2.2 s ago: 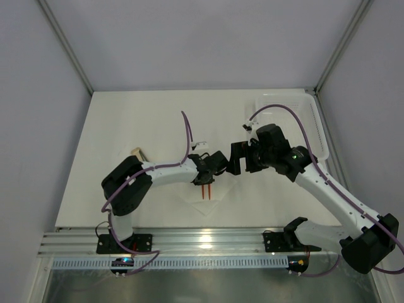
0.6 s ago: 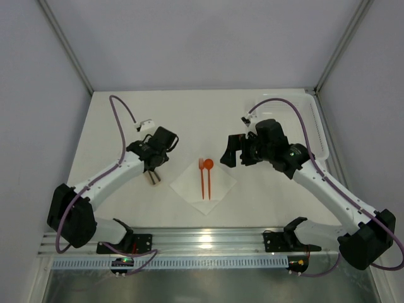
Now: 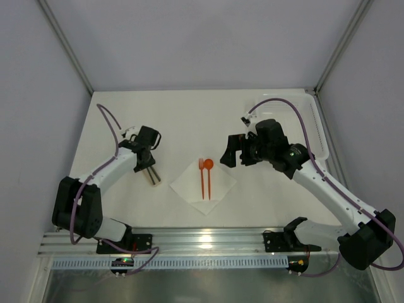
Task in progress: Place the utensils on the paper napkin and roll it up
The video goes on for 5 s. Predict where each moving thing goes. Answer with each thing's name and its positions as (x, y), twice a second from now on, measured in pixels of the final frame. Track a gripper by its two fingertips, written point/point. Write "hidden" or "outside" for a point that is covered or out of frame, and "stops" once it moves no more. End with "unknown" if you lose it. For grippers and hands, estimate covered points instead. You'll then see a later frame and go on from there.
robot's left gripper: (140, 168)/(147, 164) (145, 167)/(150, 165) (146, 168)/(151, 166) (147, 171)/(152, 168) (142, 167)/(148, 163) (142, 171)/(147, 168) (144, 171)/(149, 169) stops

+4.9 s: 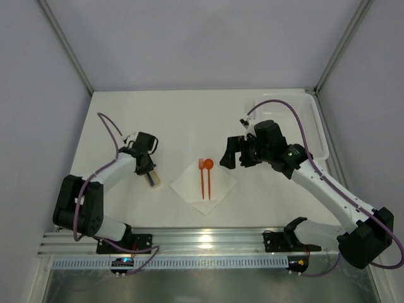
dark blue chopstick: (144, 167) (142, 160) (166, 153) (185, 161) (193, 166) (197, 168) (199, 173) (200, 176) stops
dark blue chopstick: (145, 167) (144, 159) (168, 152) (187, 161) (195, 165) (199, 168) (201, 172) (201, 176) (201, 178) stops
robot's left gripper: (146, 171)/(147, 170) (143, 163)/(144, 162) (168, 155)/(169, 155) (186, 165)/(188, 165) (194, 169)/(196, 169) (198, 172)/(199, 171) (199, 175)/(200, 175) (199, 179)/(201, 179) (199, 181)/(201, 181) stops

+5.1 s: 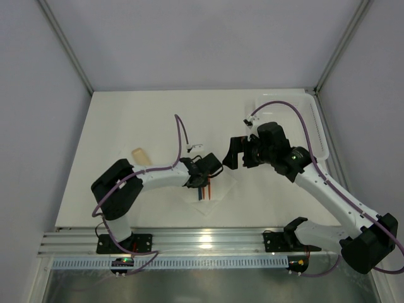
robot's left gripper: (199, 182)/(200, 182) (197, 183)/(202, 182) (195, 182)/(201, 181) (191, 182)/(207, 180) (194, 182)/(209, 181) (197, 182)/(211, 181) (198, 183)/(210, 182) (200, 183)/(208, 182) (200, 183)/(208, 182) (197, 182)/(209, 181) (192, 180)/(205, 179)

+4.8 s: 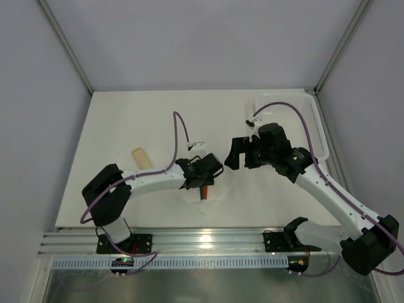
robot's left gripper: (194, 180)/(208, 179) (182, 179)/(195, 178) (179, 180)/(189, 179) (181, 180)/(188, 179) (184, 178)/(187, 178) (191, 176)/(191, 176) (194, 168)/(194, 168) stops
robot's right gripper: (226, 163)/(245, 159) (227, 160)/(246, 158) (226, 173)/(244, 175) (223, 183)/(238, 182) (221, 196)/(234, 190) (220, 197)/(231, 191) (217, 199)/(229, 192) (214, 199)/(227, 191) (207, 209)/(220, 195) (208, 211)/(218, 198) (205, 215)/(211, 204)

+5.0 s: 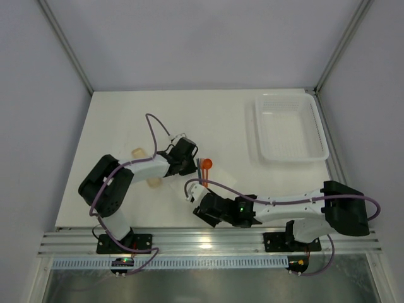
robot's right gripper: (205, 215)/(212, 204) (204, 214)/(208, 206) (204, 211)/(208, 203) (206, 205)/(211, 197) (206, 198)/(211, 191) (206, 196)/(212, 189) (203, 195)/(211, 186) stops

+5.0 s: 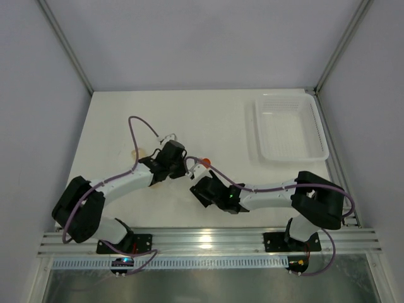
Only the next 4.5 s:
robot's left gripper: (187, 171)/(187, 171) (193, 186)/(193, 186) (196, 188)/(196, 188) (199, 189)/(199, 189) (191, 191)/(191, 191) (183, 190)/(183, 190) (184, 198)/(184, 198) (190, 197)/(190, 197) (197, 197)/(197, 197) (200, 195)/(200, 195)

